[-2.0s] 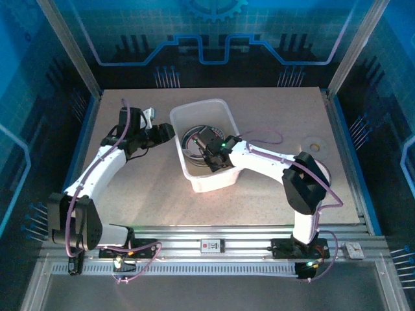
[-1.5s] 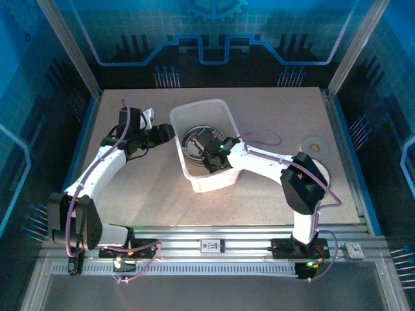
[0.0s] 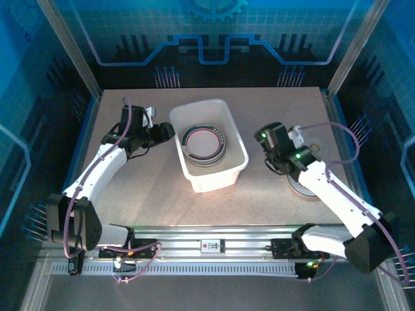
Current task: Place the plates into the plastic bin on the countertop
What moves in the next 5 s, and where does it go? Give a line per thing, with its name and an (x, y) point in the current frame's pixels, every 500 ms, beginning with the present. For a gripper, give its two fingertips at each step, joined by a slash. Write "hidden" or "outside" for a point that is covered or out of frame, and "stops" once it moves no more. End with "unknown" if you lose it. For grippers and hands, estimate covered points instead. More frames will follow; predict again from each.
orange sunburst patterned plate: (309, 178) (309, 178) (309, 178) (309, 177) (309, 177) (305, 170) (303, 171) (301, 173) (296, 153) (291, 133) (276, 121)
robot's right gripper: (263, 134)/(276, 153) (291, 166)/(293, 185) (295, 177)/(294, 194) (297, 179)/(294, 193) (296, 184)/(294, 193) (296, 185)/(295, 188) (295, 186)/(295, 187) (296, 186)/(296, 187) (295, 170)/(295, 171) (292, 151)/(292, 151) (277, 122)/(277, 122)

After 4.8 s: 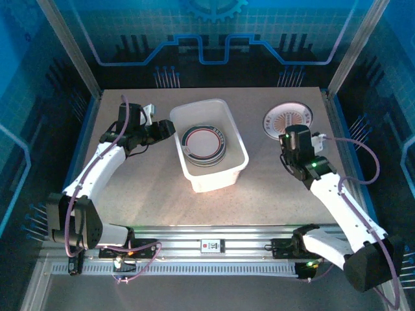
orange sunburst patterned plate: (288, 121) (259, 122) (230, 122) (200, 123) (201, 127) (203, 131) (204, 135) (203, 139) stops
robot's right gripper: (288, 138)/(288, 139) (244, 114)/(244, 114) (216, 126)/(216, 126) (214, 137)/(214, 137) (216, 147)/(217, 147) (215, 146)/(215, 146) (213, 145)/(213, 146) (208, 151)/(208, 152) (207, 155)/(208, 157) (202, 150)/(213, 166) (200, 135)/(221, 146)

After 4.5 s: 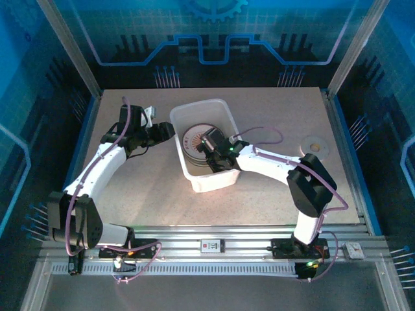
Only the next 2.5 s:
robot's left gripper: (163, 136)/(174, 131) (158, 133)/(168, 129) (131, 147)/(151, 143) (123, 154)/(146, 151) (132, 151)/(154, 149) (132, 145)/(154, 144)
robot's right gripper: (202, 150)/(213, 166) (200, 135)/(221, 146) (267, 114)/(294, 120) (285, 156)/(308, 159) (272, 148)/(294, 147) (273, 142)/(296, 141)

